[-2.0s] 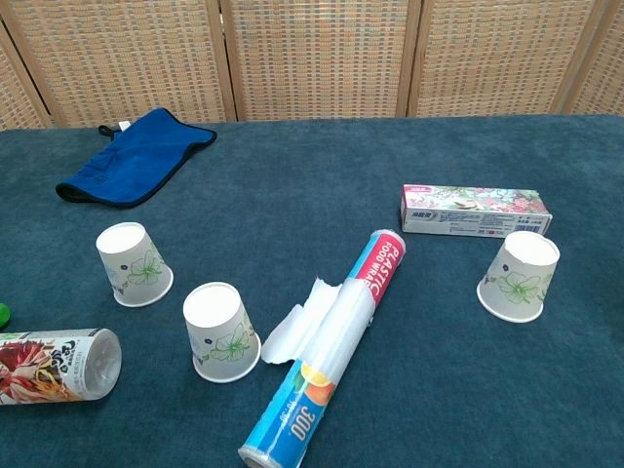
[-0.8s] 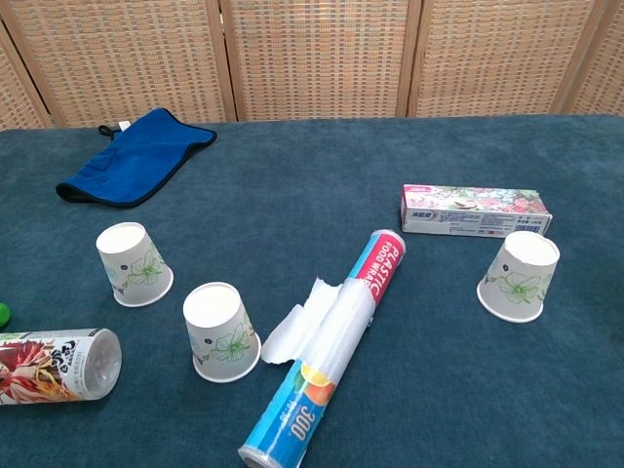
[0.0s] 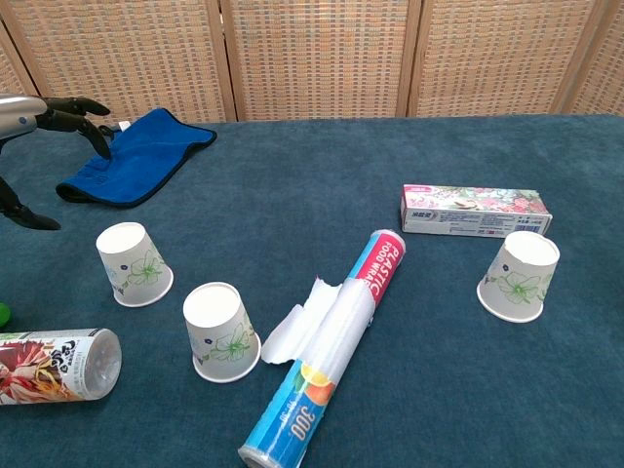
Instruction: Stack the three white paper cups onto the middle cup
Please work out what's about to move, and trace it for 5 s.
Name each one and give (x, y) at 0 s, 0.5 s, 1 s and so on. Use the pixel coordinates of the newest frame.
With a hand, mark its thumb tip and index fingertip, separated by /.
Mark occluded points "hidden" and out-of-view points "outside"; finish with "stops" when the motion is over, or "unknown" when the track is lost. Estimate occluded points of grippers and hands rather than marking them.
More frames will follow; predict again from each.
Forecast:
white paper cup with green flower: (135, 265) (135, 265) (134, 265) (138, 257) (172, 232) (195, 244) (199, 268) (199, 290) (219, 327) stops
left robot hand: (58, 226)/(108, 157) (82, 255)/(130, 194) (105, 266)/(147, 211) (114, 261)/(142, 219) (141, 238)/(172, 186) (160, 250)/(198, 194) (163, 274)/(205, 218) (162, 287)/(211, 225) (144, 275)/(219, 176) (46, 230)/(106, 106) outside

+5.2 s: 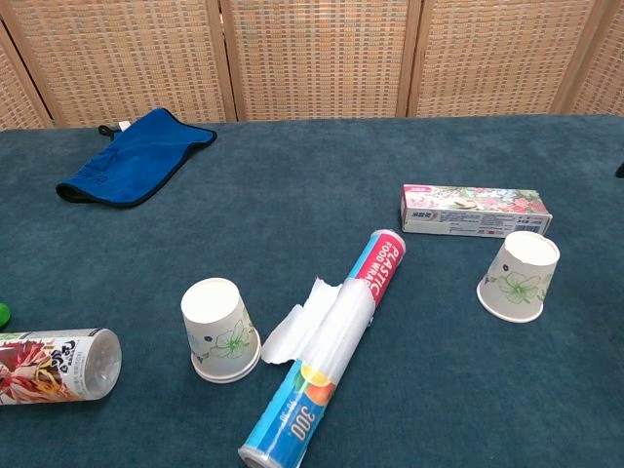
white paper cup with green flower: (519, 277) (519, 277) (519, 277) (520, 280) (493, 239) (378, 226) (299, 214) (248, 232) (209, 256) (218, 265) (220, 277)
right robot hand: (622, 263)/(617, 175) (581, 285)/(514, 196) (567, 286)/(514, 217) (546, 288)/(518, 239) (520, 247)/(493, 197) (408, 234)/(378, 177) (327, 222)/(297, 160) (274, 240)/(242, 176) (232, 265)/(198, 199) (240, 275)/(207, 211) (241, 286)/(209, 224)

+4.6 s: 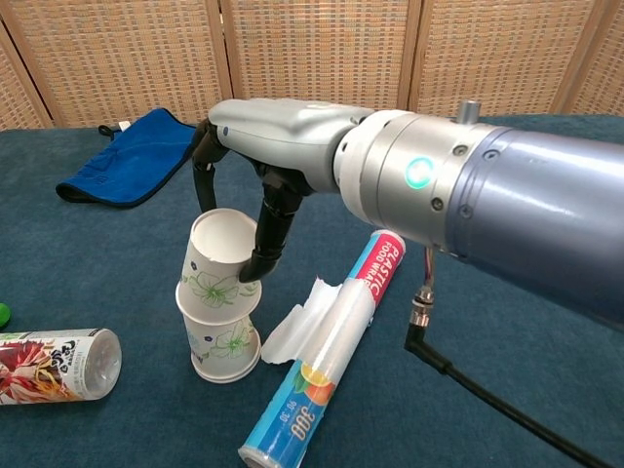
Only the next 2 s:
white paper cup with green flower: (220, 268) (219, 280) (211, 278) (215, 311) (217, 324)
right robot hand: (242, 278)/(210, 214) (241, 289)/(209, 226) (231, 288)/(199, 222) (227, 289)/(187, 214) (326, 256)/(273, 171)

